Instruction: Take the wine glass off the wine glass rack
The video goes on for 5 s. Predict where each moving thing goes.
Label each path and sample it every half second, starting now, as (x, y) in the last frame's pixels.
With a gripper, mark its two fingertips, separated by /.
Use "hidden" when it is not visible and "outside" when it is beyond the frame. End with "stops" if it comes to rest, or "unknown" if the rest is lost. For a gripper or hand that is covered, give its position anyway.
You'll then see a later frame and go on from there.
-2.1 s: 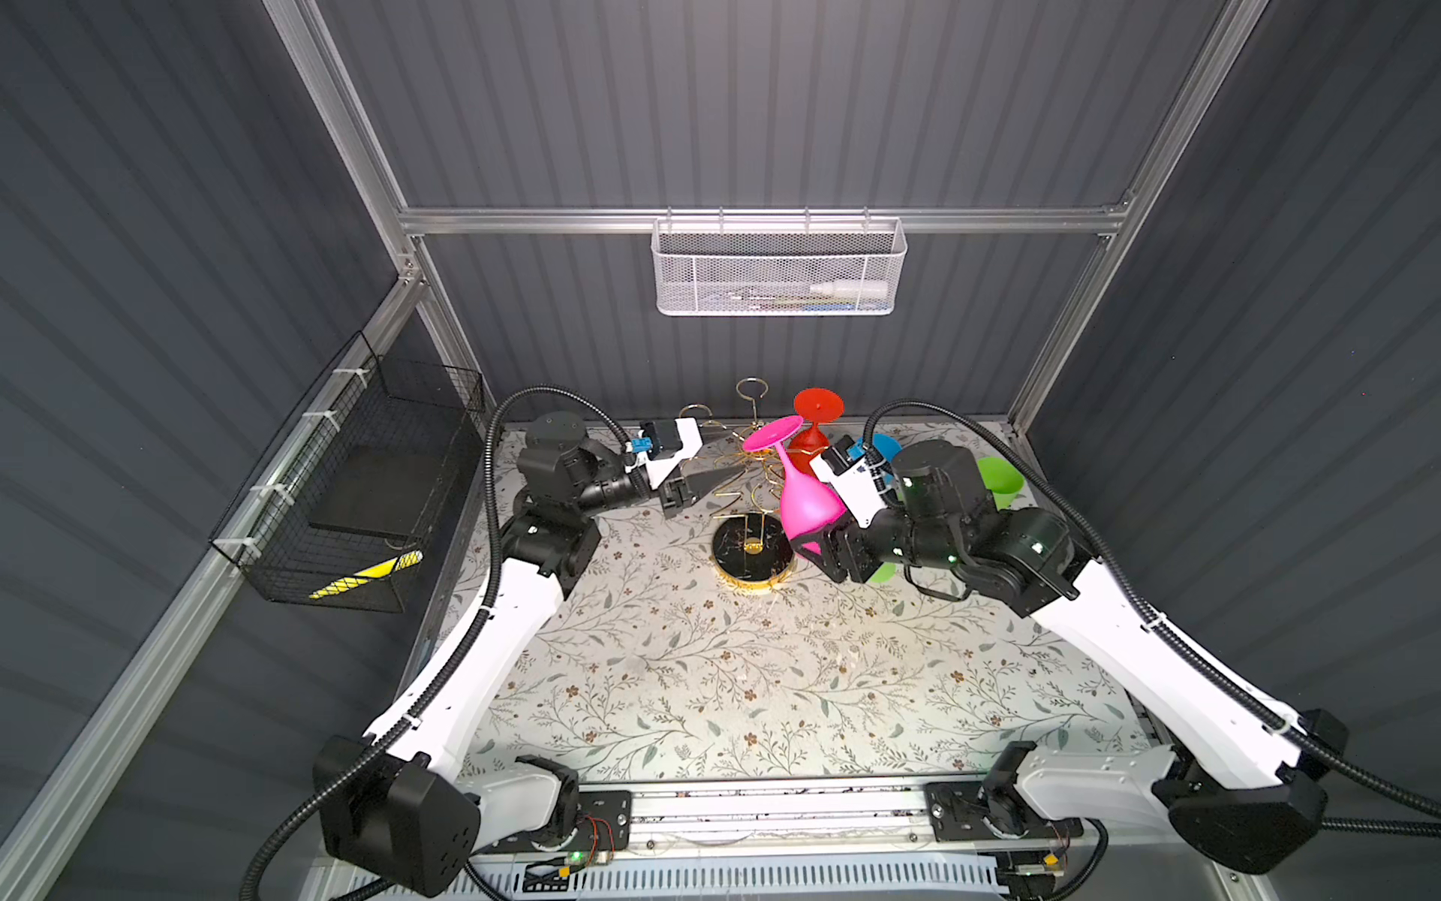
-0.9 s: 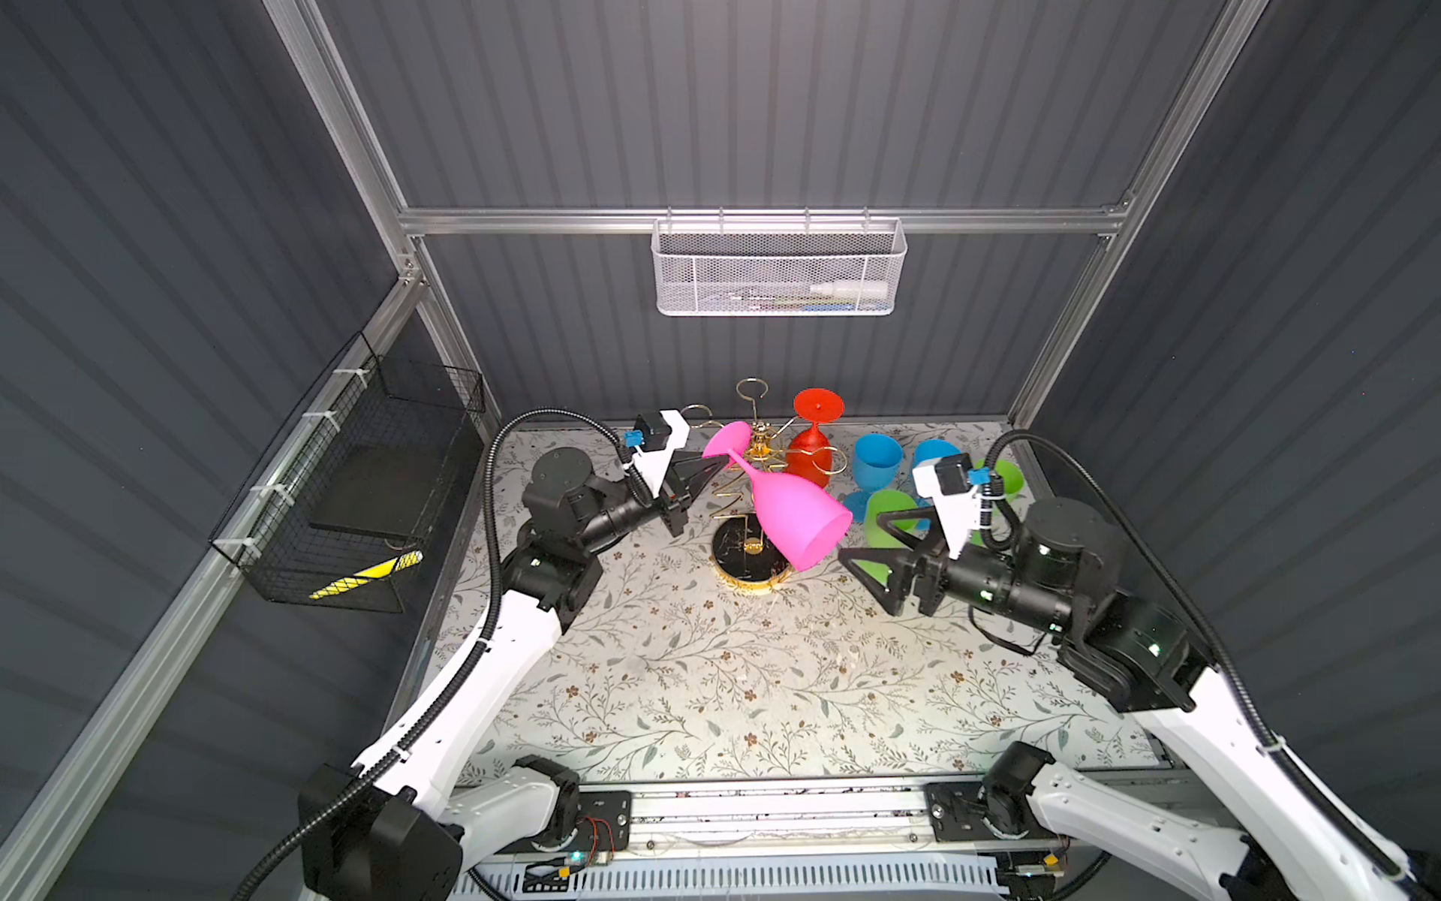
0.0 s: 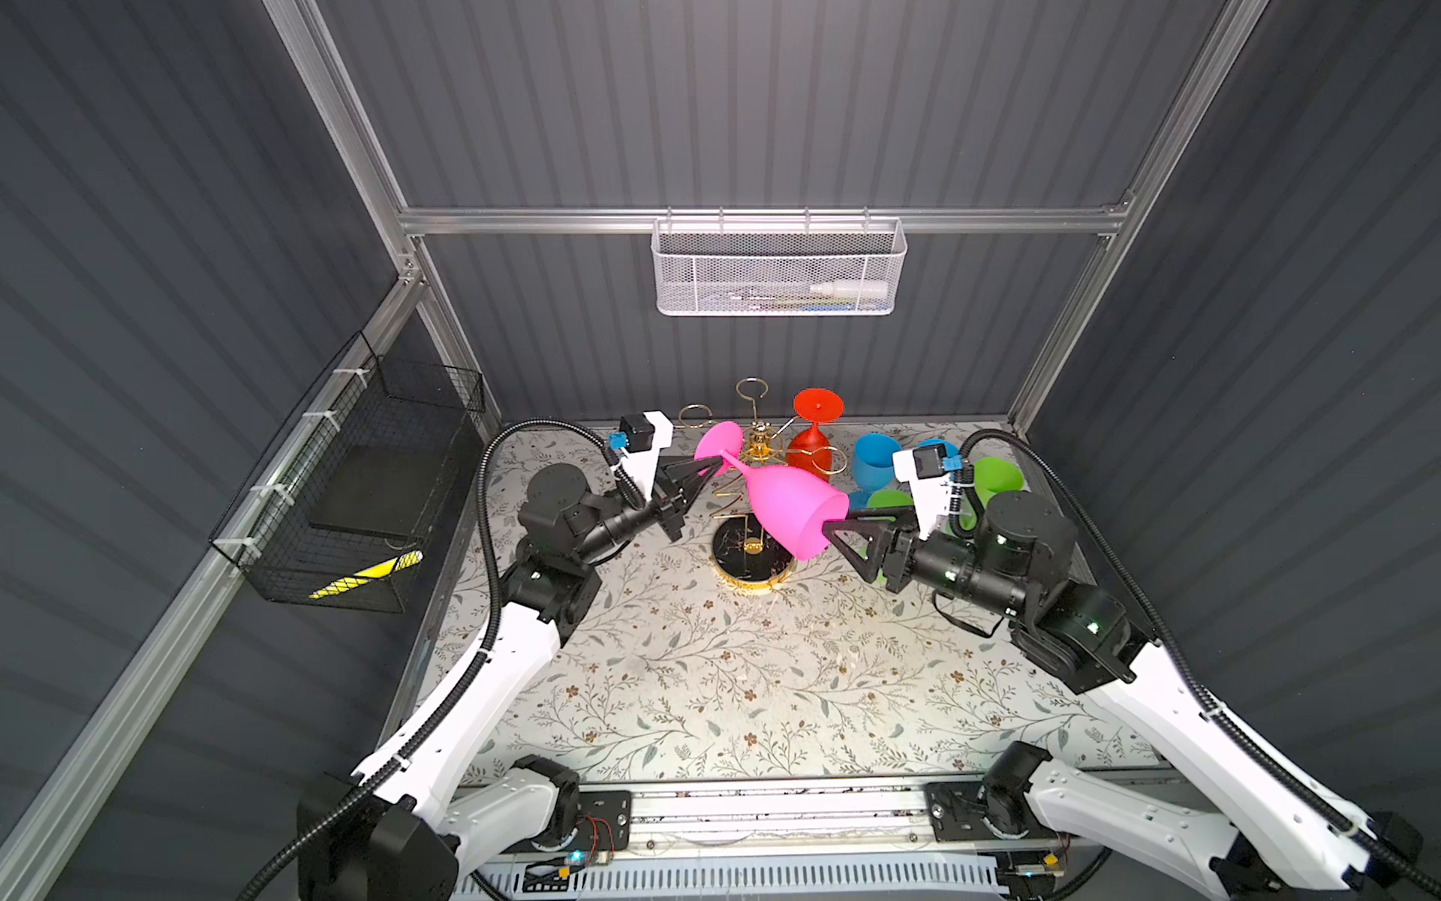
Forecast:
pink wine glass: (781, 496) (781, 497) (804, 499) (869, 527) (867, 591) (849, 601) (835, 592) stops
robot's left gripper: (720, 459)/(722, 460) (719, 464)/(720, 465) (699, 452)/(723, 474) (629, 440)/(684, 456) (588, 448)/(653, 449) (576, 454)/(641, 452) (568, 458)/(635, 455) (564, 458)/(632, 456) (562, 460)/(630, 457) stops
robot's right gripper: (825, 524)/(844, 513) (819, 511)/(822, 509) (842, 508)/(843, 507) (915, 538)/(915, 538) (907, 622)/(908, 621) (874, 584)/(875, 584) (863, 581)/(863, 581) (854, 579)/(861, 577) (859, 552)/(881, 548) (886, 477)/(905, 486) (863, 408)/(875, 422)

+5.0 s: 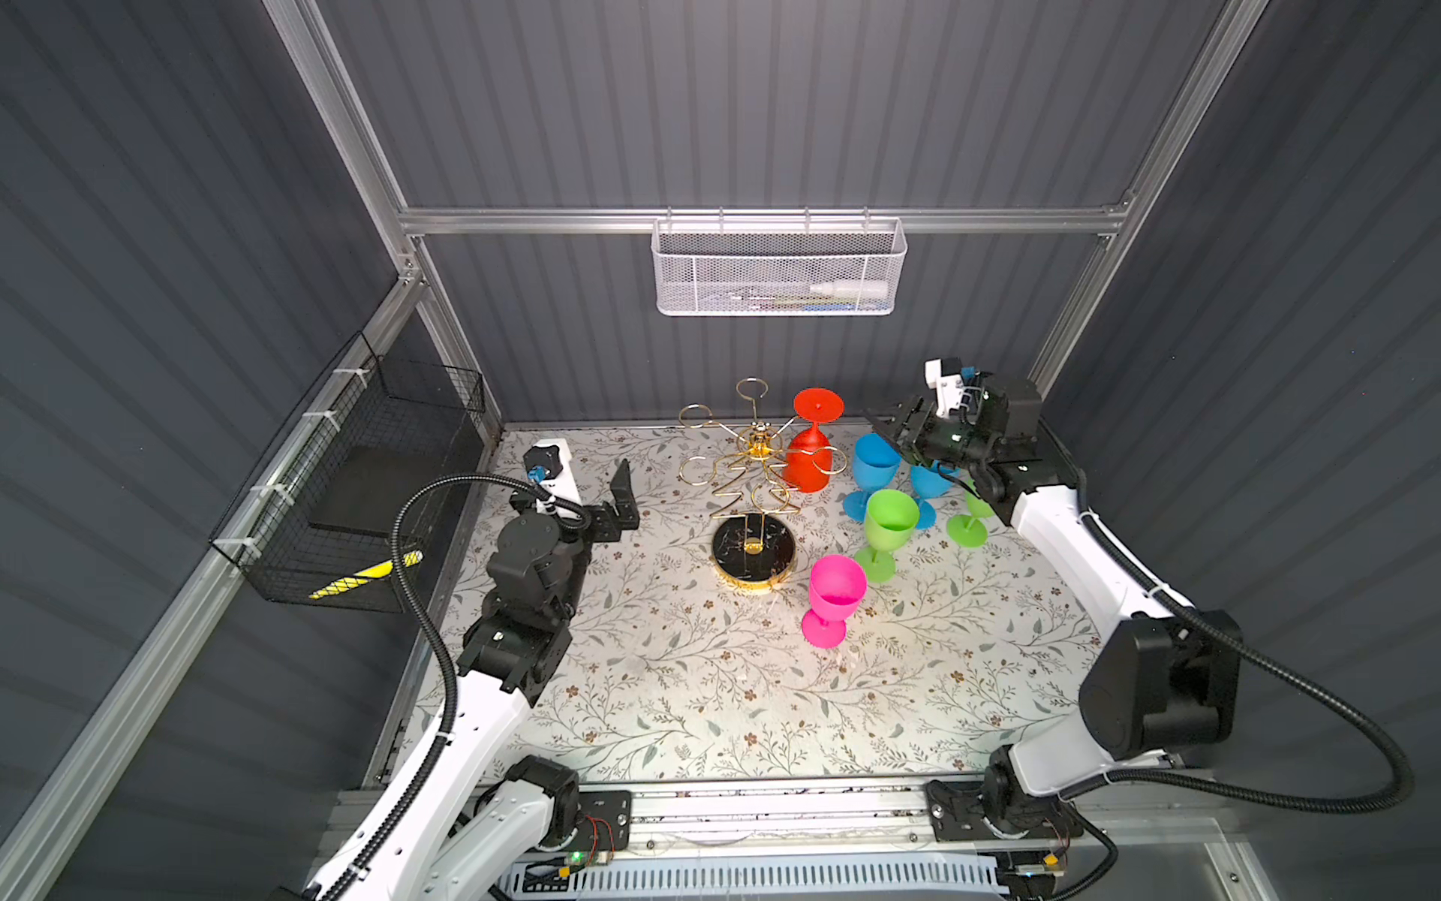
red wine glass: (813, 444) (813, 444) (813, 435) (813, 426) (810, 422) (811, 432) (830, 440) (867, 427) (867, 418) (816, 434) (771, 452)
robot's left gripper: (555, 466)/(624, 463) (556, 468)/(624, 465) (556, 468)/(625, 465) (556, 468)/(625, 465) (555, 469)/(624, 466) (554, 470)/(624, 467) (556, 470)/(625, 468) (589, 456)/(649, 470) (667, 439)/(711, 483) (709, 420)/(742, 474) (730, 430)/(754, 490)
robot's right gripper: (863, 408)/(875, 422) (842, 391)/(852, 404) (828, 396)/(834, 402) (831, 397)/(831, 398) (830, 392)/(830, 392) (819, 412)/(819, 412) (851, 414)/(851, 414) (895, 406)/(895, 407) (906, 395)/(906, 395) (840, 426)/(840, 426) (798, 439)/(798, 439)

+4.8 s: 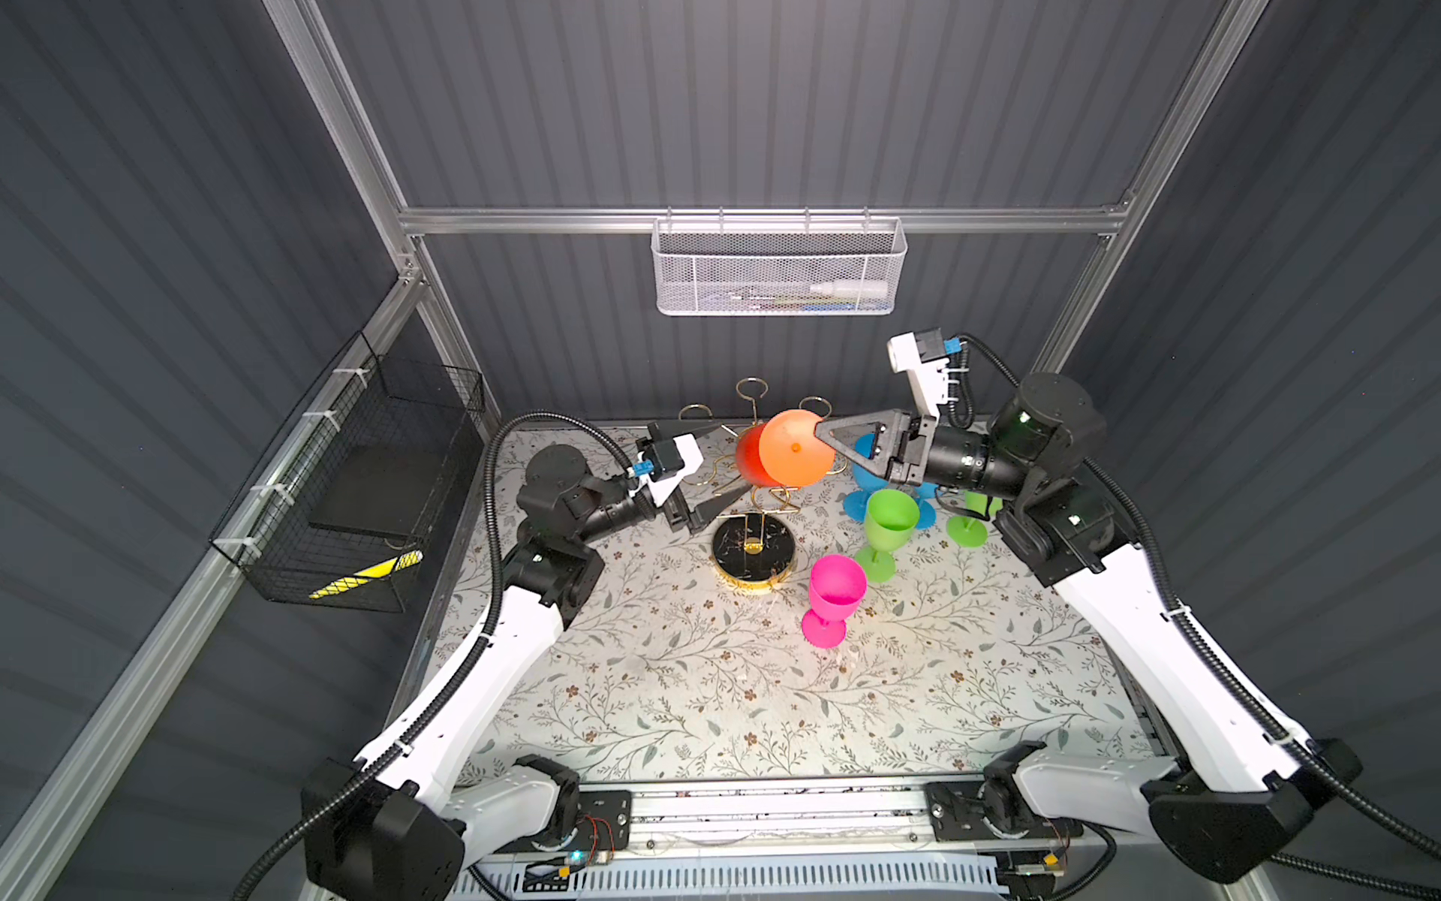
red wine glass: (781, 450) (757, 455) (747, 457) (746, 455) (727, 457) (721, 475) (718, 491) (716, 499) (714, 505) (717, 505) (736, 487)
robot's left gripper: (723, 426)/(750, 485) (733, 430)/(756, 490) (733, 424)/(759, 492) (737, 434)/(758, 489) (716, 459)/(741, 505) (708, 494)/(734, 525) (701, 514)/(727, 542) (700, 524)/(725, 551) (699, 527)/(724, 554) (698, 530)/(724, 557) (690, 512)/(721, 561)
robot's right gripper: (816, 435)/(815, 435) (787, 439)/(787, 439) (783, 442)/(783, 442) (782, 443)/(782, 443) (842, 452)/(854, 443) (795, 453)/(824, 429) (739, 462)/(769, 427) (738, 453)/(770, 418) (735, 450)/(750, 431) (742, 446)/(746, 441) (774, 441)/(775, 439)

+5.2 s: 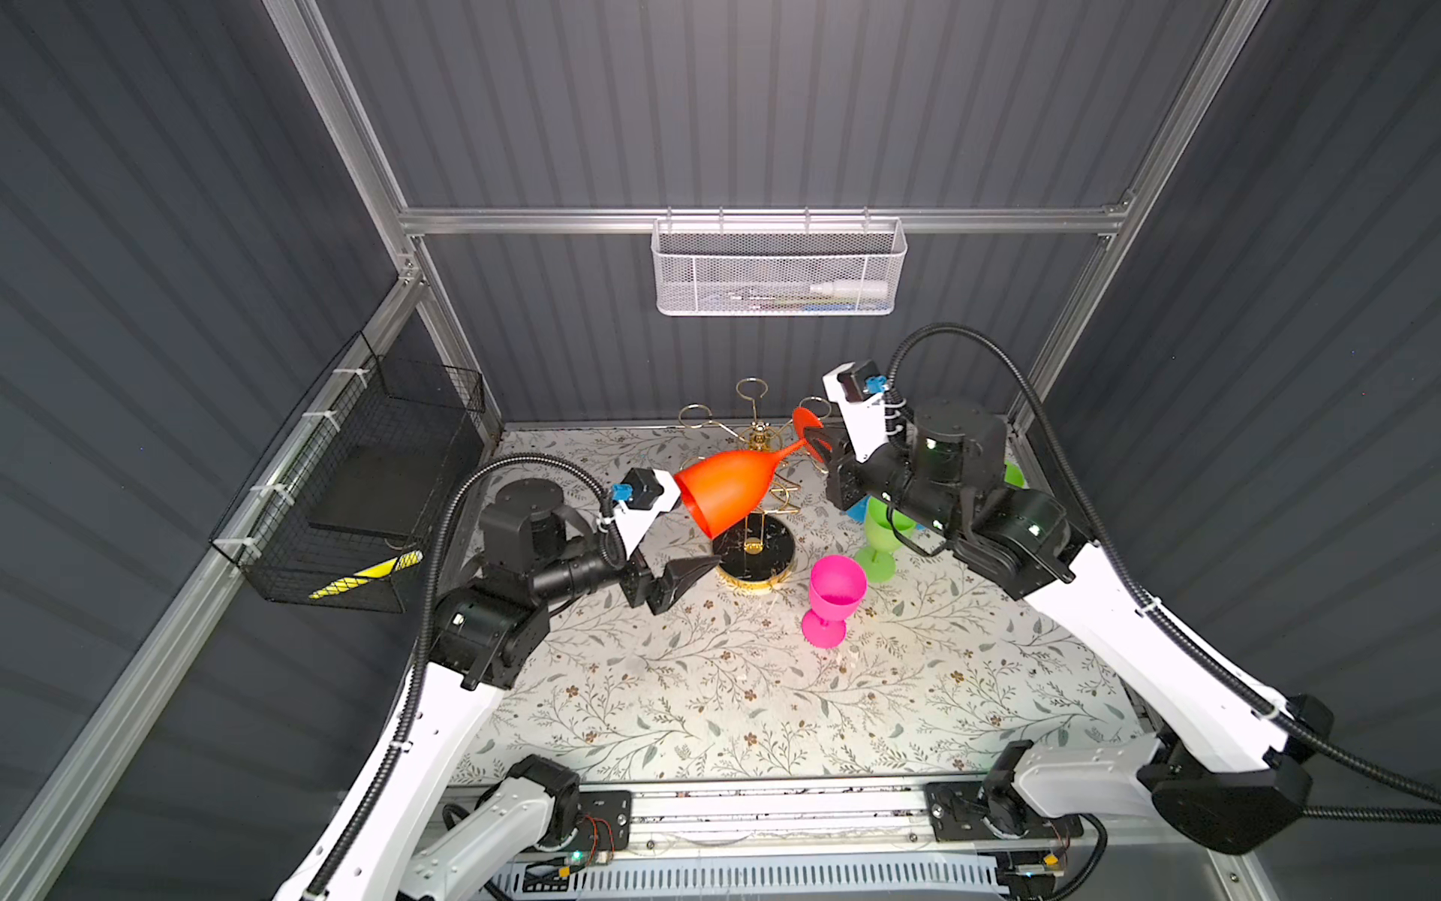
red wine glass: (743, 480) (768, 478) (762, 496) (756, 505) (741, 518) (716, 550) (697, 582) (701, 579) (706, 579) (704, 582) (698, 593)
robot's left gripper: (684, 504)/(718, 559) (665, 480)/(700, 522) (687, 475)/(712, 506) (706, 486)/(708, 487) (695, 499)/(696, 501) (674, 525)/(675, 526) (661, 570)/(662, 571) (668, 568)/(669, 568) (676, 563)/(677, 563) (677, 566)/(678, 567) (664, 576)/(668, 577)
robot's right gripper: (806, 428)/(808, 427) (835, 436)/(836, 435) (825, 451)/(826, 450) (818, 457)/(818, 457) (813, 474)/(840, 448) (855, 478)/(904, 447) (883, 492)/(937, 472) (902, 504)/(959, 490) stops

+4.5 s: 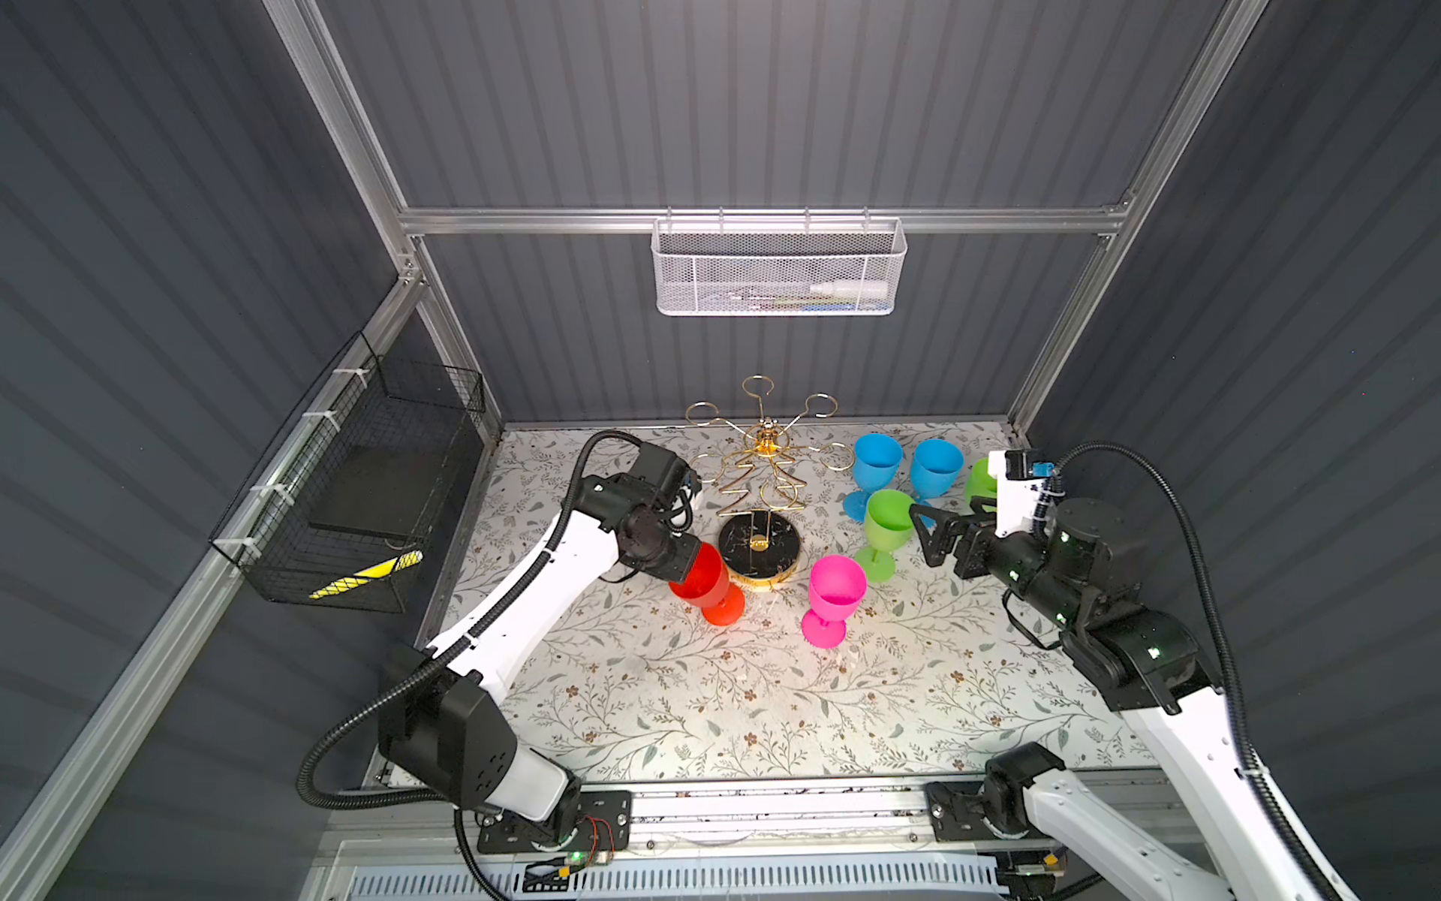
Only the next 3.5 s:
robot's left gripper: (678, 566)/(679, 566) (665, 575)/(668, 576) (651, 576)/(676, 586) (615, 536)/(677, 556) (567, 549)/(633, 558) (532, 579)/(592, 574) (548, 563)/(606, 560) (569, 562)/(623, 564)
robot's right gripper: (913, 507)/(970, 499) (910, 505)/(965, 499) (910, 504)/(964, 499) (923, 504)/(980, 500) (949, 544)/(1009, 552) (947, 539)/(1002, 545) (949, 540)/(1003, 546) (950, 528)/(1005, 535)

